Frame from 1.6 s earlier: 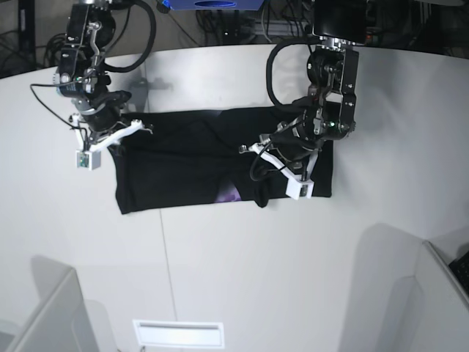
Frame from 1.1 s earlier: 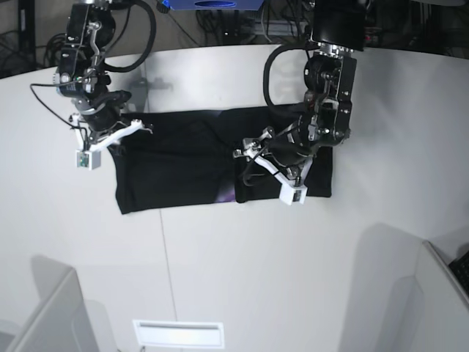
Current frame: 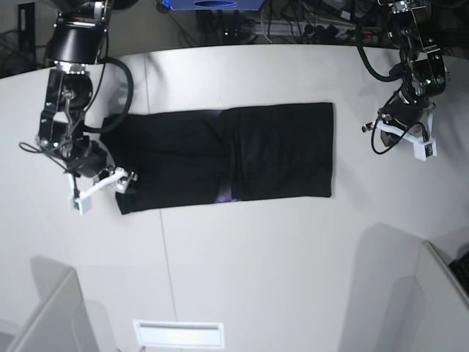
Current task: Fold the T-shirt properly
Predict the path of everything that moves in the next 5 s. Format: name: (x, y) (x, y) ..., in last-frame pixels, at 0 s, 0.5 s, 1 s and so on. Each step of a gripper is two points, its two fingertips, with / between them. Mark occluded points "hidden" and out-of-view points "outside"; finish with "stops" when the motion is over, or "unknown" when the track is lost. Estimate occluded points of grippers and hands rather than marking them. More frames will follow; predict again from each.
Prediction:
black T-shirt with orange and purple print: (222, 157) (222, 157) (222, 157) (227, 154) (236, 150) (245, 145) (252, 141) (265, 140) (266, 142) (267, 139) (268, 136)
robot's left gripper: (383, 146)/(383, 146) (373, 142)/(373, 142) (340, 160)/(340, 160) (337, 174)/(336, 174) (327, 174)/(327, 174) (325, 169)/(325, 169) (345, 148)/(345, 148) (323, 147)/(323, 147) (315, 154)/(315, 154) (315, 148)/(315, 148) (358, 133)/(357, 133)
robot's right gripper: (135, 194)/(110, 184) (135, 179)/(111, 169) (140, 177)/(122, 170) (135, 168)/(133, 168) (140, 175)/(139, 175) (188, 174)/(186, 174) (219, 168)/(217, 168) (254, 163)/(252, 164) (262, 170)/(260, 170) (292, 157)/(290, 158) (293, 150)/(291, 151)

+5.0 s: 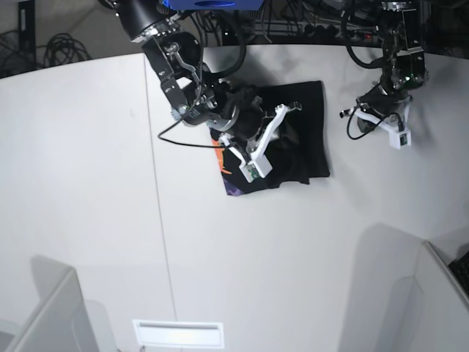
black T-shirt with orange and purple print: (268, 136) (268, 136) (268, 136) (268, 136) (268, 136) (269, 135) (270, 133) (270, 133) (270, 133) (268, 132) (258, 127)
robot's left gripper: (358, 133)/(357, 133) (403, 113)/(403, 113) (405, 113)/(405, 113) (405, 113)/(405, 113) (423, 111)/(423, 111) (429, 110)/(429, 110) (428, 104)/(427, 104) (357, 127)/(357, 127) (343, 139)/(317, 144) (324, 137)/(307, 141) (299, 139)/(294, 139)
robot's right gripper: (293, 150)/(291, 151) (292, 149)/(290, 150) (306, 147)/(287, 152) (354, 123)/(336, 136) (308, 174)/(308, 174) (304, 156)/(303, 156) (314, 170)/(313, 170) (213, 175)/(213, 175) (201, 148)/(200, 148) (188, 145)/(187, 145) (147, 136)/(147, 136)

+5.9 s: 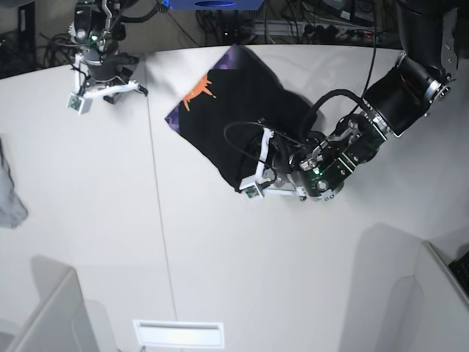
black T-shirt with orange and purple print: (240, 118) (235, 118) (230, 122) (228, 124) stops
robot's left gripper: (260, 157)/(257, 152) (245, 156)/(245, 150) (221, 161)/(222, 155) (218, 163)/(218, 157) (207, 213)/(214, 169) (284, 233)/(283, 231) (343, 131)/(343, 131) (357, 44)/(357, 44) outside outside outside
robot's right gripper: (111, 105)/(110, 105) (110, 98)/(109, 98) (110, 100)/(109, 100) (110, 100)/(109, 100) (127, 103)/(127, 103) (111, 111)/(111, 111) (97, 113)/(96, 113) (116, 71)/(115, 71) (138, 0)/(137, 1) outside outside

